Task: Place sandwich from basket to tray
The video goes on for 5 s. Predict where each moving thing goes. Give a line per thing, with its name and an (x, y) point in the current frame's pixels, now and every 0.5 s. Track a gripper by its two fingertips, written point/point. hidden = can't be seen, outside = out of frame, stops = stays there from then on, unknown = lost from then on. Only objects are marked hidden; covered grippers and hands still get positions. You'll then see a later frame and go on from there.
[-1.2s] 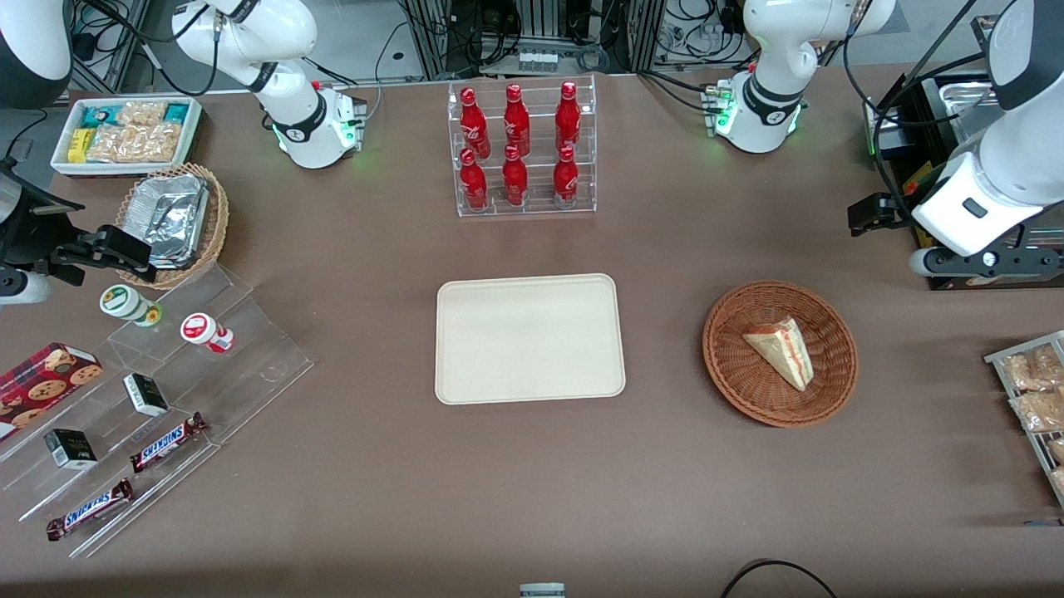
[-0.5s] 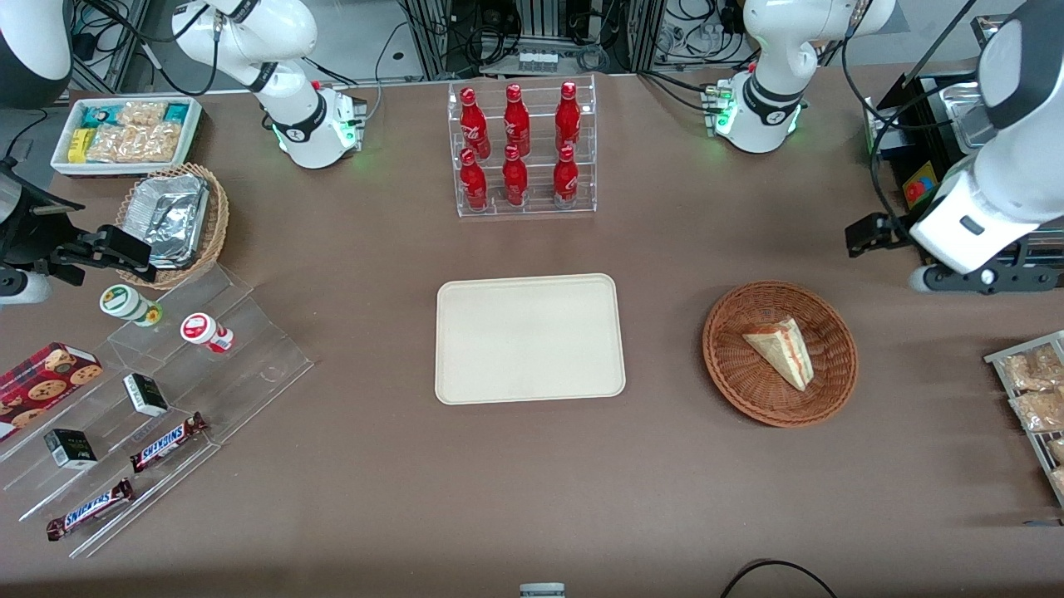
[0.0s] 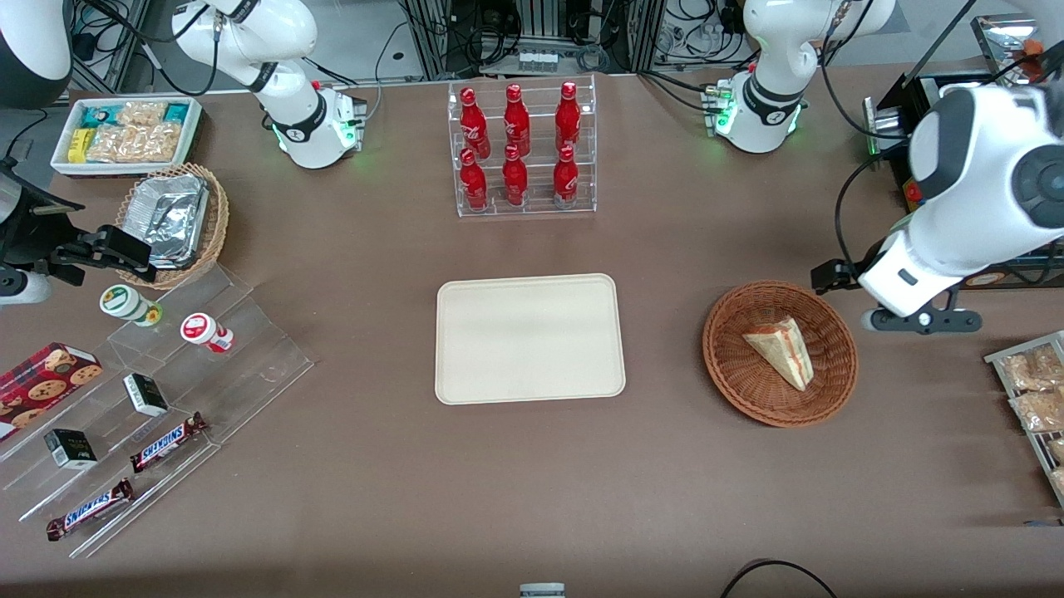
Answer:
triangular sandwich: (781, 352) (781, 352) (781, 352) (781, 352) (781, 352) (773, 352) (764, 352) (721, 350) (645, 346) (568, 341) (538, 339)
gripper: (820, 289)/(879, 290) (794, 307)/(847, 307) (782, 327)/(827, 313) (777, 347)/(807, 316) (770, 348)/(797, 316) (771, 342)/(785, 325) (779, 338)/(786, 330) (711, 327)/(718, 323) (623, 325)/(630, 323) (560, 315)/(567, 313) (534, 314)/(541, 312)

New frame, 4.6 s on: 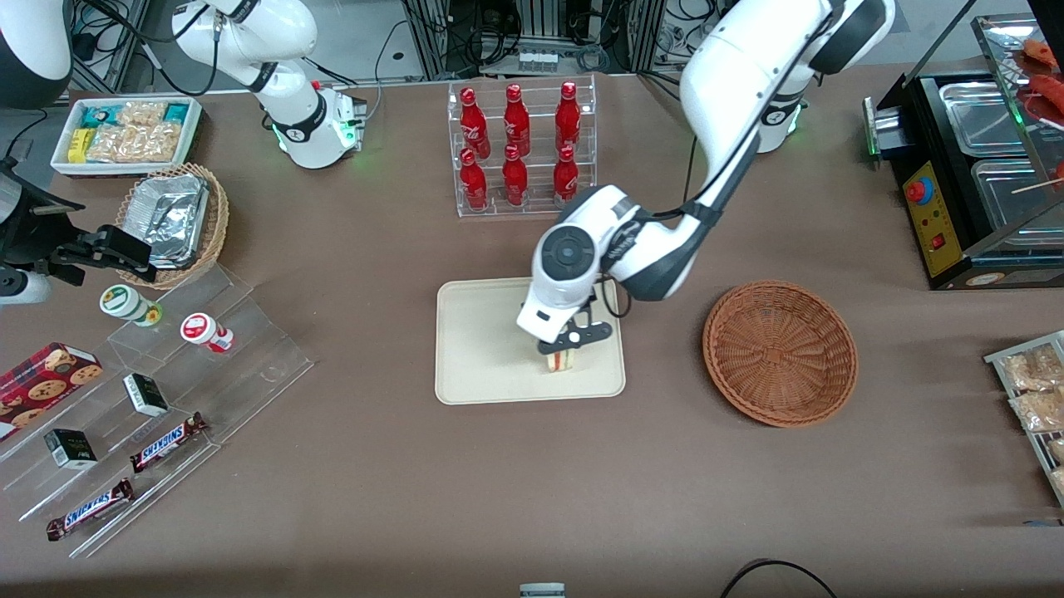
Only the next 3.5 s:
triangular sandwich: (557, 341) (534, 339) stops
gripper: (554, 314)/(562, 312) (533, 315)/(540, 313) (531, 317)/(537, 314) (514, 327)/(544, 315) (521, 330)/(566, 311) (606, 355)/(657, 336) (705, 346)/(760, 336) (771, 316)/(830, 315)

